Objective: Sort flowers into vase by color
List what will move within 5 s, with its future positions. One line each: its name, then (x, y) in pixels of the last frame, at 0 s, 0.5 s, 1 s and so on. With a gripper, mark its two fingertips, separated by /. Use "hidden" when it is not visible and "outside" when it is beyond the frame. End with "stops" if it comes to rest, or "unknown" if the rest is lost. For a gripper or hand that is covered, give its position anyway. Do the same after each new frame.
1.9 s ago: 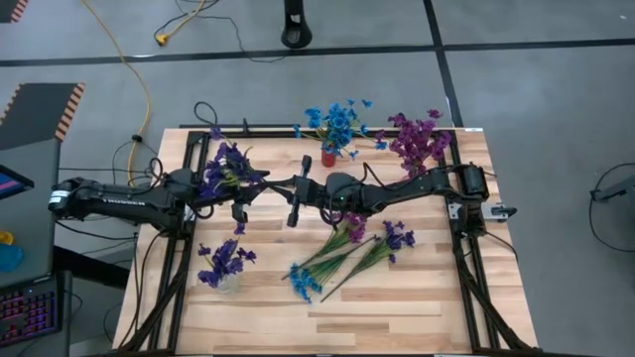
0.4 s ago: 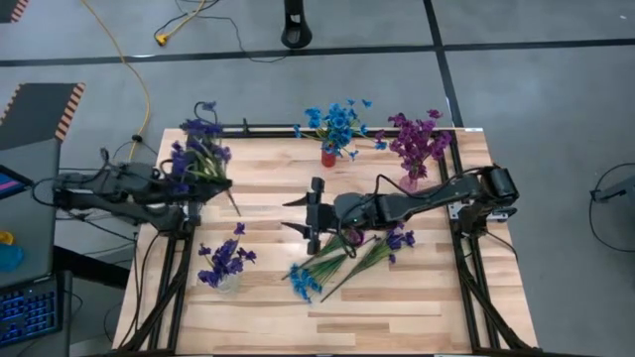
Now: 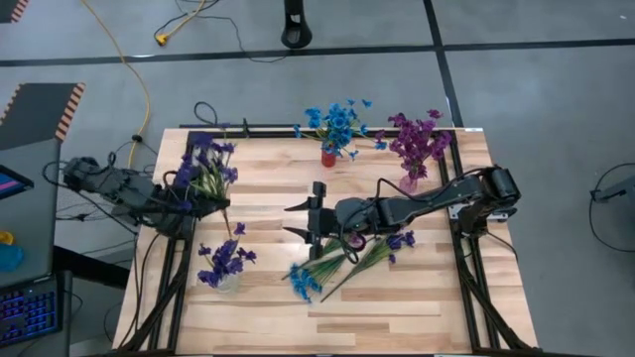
purple flower bunch: (210, 181) (212, 198) (210, 209) (210, 217) (218, 228) (220, 236) (220, 245) (217, 248) (214, 248) stops
robot's left gripper: (231, 203)/(231, 203) (228, 227)/(228, 227) (223, 244)/(223, 244) (224, 243)/(224, 243) (228, 248)/(228, 248) (231, 252)/(231, 252) (228, 259)/(228, 259) (228, 260)/(228, 262) (225, 258)/(226, 268) (221, 257)/(222, 266) (216, 256)/(216, 266)

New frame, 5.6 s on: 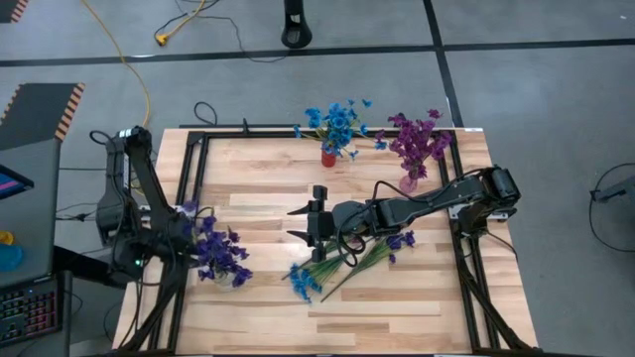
purple flower bunch: (210, 242) (210, 242) (211, 242) (210, 239) (211, 240) (216, 240) (220, 240) (224, 241) (228, 242) (221, 244) (221, 244)
robot's left gripper: (206, 255)/(206, 264) (205, 248)/(205, 256) (207, 235)/(206, 242) (213, 203)/(213, 209) (216, 204)/(216, 210) (229, 205)/(230, 212) (238, 196)/(240, 203) (241, 185)/(243, 193) (256, 181)/(259, 189) (262, 179)/(266, 186) (267, 182)/(270, 190)
robot's right gripper: (287, 231)/(288, 214) (288, 232)/(289, 215) (289, 232)/(290, 215) (289, 232)/(290, 215) (289, 232)/(290, 215) (289, 232)/(290, 215) (297, 239)/(296, 223) (300, 244)/(299, 227) (323, 249)/(321, 234) (346, 261)/(345, 246) (359, 275)/(355, 261)

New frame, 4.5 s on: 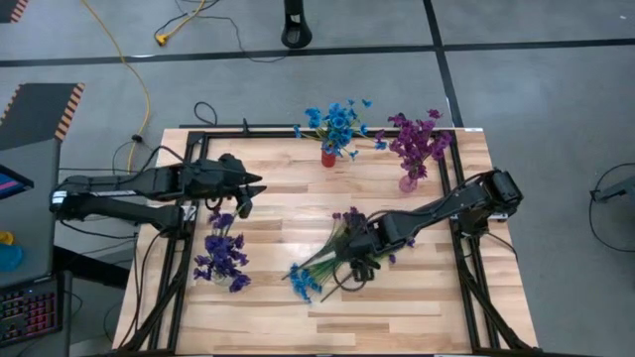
purple flower bunch: (374, 258) (374, 258) (375, 258) (376, 258) (384, 257) (378, 244) (348, 223) (317, 204) (304, 200) (300, 197) (296, 193)
robot's left gripper: (262, 179)/(266, 186) (267, 182)/(270, 190) (267, 182)/(270, 190) (266, 182)/(270, 190) (267, 182)/(271, 190) (276, 190)/(278, 199) (277, 195)/(279, 203) (281, 201)/(281, 209) (282, 206)/(280, 214) stops
robot's right gripper: (346, 261)/(345, 246) (359, 275)/(355, 261) (364, 272)/(361, 260) (368, 267)/(366, 260) (373, 263)/(373, 261) (370, 251)/(369, 249) (336, 230)/(335, 229) (305, 214)/(304, 213) (292, 213)/(290, 212) (290, 212)/(289, 212) (286, 205)/(285, 205)

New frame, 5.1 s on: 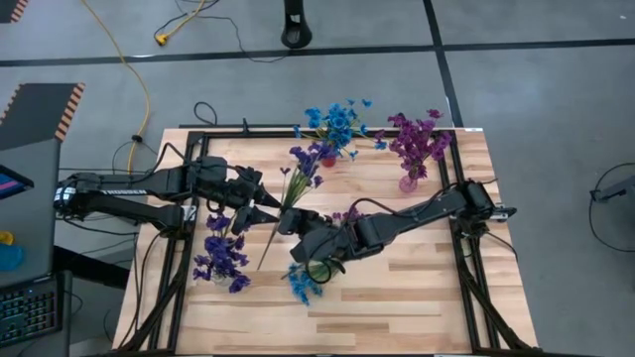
purple flower bunch: (221, 244) (221, 244) (221, 244) (221, 244) (221, 244) (221, 244) (219, 245) (211, 245) stops
purple flower bunch: (295, 192) (290, 184) (290, 188) (291, 186) (292, 185) (286, 177) (269, 155) (239, 146) (208, 132) (204, 137) (206, 147)
robot's left gripper: (282, 206)/(279, 219) (281, 207)/(279, 219) (281, 207)/(280, 215) (281, 210)/(280, 212) (281, 210)/(281, 212) (282, 207)/(281, 208) (273, 186)/(273, 188) (241, 178)/(241, 178) (222, 167)/(222, 167) (200, 158)/(200, 158) (212, 179)/(212, 179)

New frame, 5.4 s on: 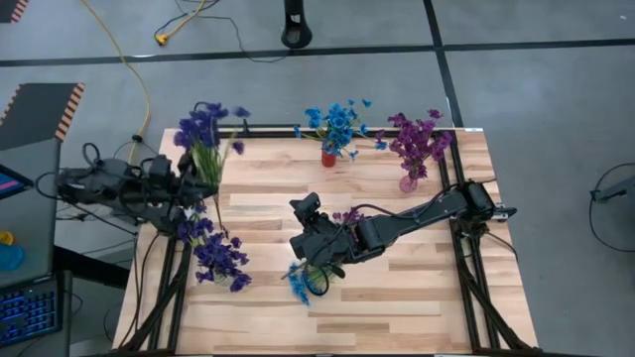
purple flower bunch: (208, 246) (208, 246) (208, 248) (208, 251) (207, 257) (206, 263) stops
purple flower bunch: (208, 155) (210, 172) (205, 196) (200, 216) (201, 232) (203, 241) (204, 243) (209, 245) (214, 246) (220, 247) (224, 249)
purple flower bunch: (222, 267) (222, 267) (222, 267) (223, 270) (223, 276) (221, 284) (219, 288) stops
robot's left gripper: (220, 190)/(220, 190) (225, 203)/(225, 203) (218, 224)/(218, 224) (211, 239)/(211, 239) (216, 250)/(216, 250) (218, 257)/(218, 257) (219, 258)/(219, 258) (221, 259)/(221, 259) stops

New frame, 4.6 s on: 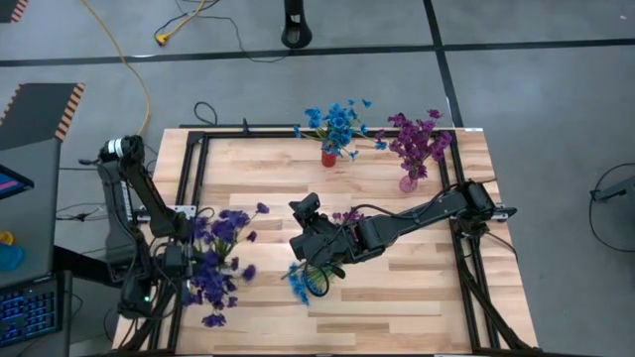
purple flower bunch: (203, 269) (205, 268) (200, 279) (200, 279) (200, 279) (200, 279) (200, 279) (200, 279) (201, 279) (202, 279) (205, 284)
purple flower bunch: (221, 247) (224, 249) (213, 266) (212, 266) (210, 267) (209, 267) (209, 267) (209, 267) (210, 267) (212, 268) (222, 275)
robot's left gripper: (224, 260)/(224, 260) (225, 262)/(225, 262) (215, 276)/(215, 276) (212, 277)/(212, 277) (212, 275)/(212, 275) (212, 275)/(212, 275) (212, 275)/(212, 275) (212, 275)/(212, 275) (212, 275)/(212, 275) (215, 274)/(215, 274) (217, 281)/(217, 281)
robot's right gripper: (294, 213)/(291, 202) (294, 213)/(291, 202) (294, 213)/(291, 202) (285, 238)/(284, 223) (281, 256)/(280, 239) (263, 280)/(262, 257) (240, 294)/(239, 272) (240, 291)/(240, 270) stops

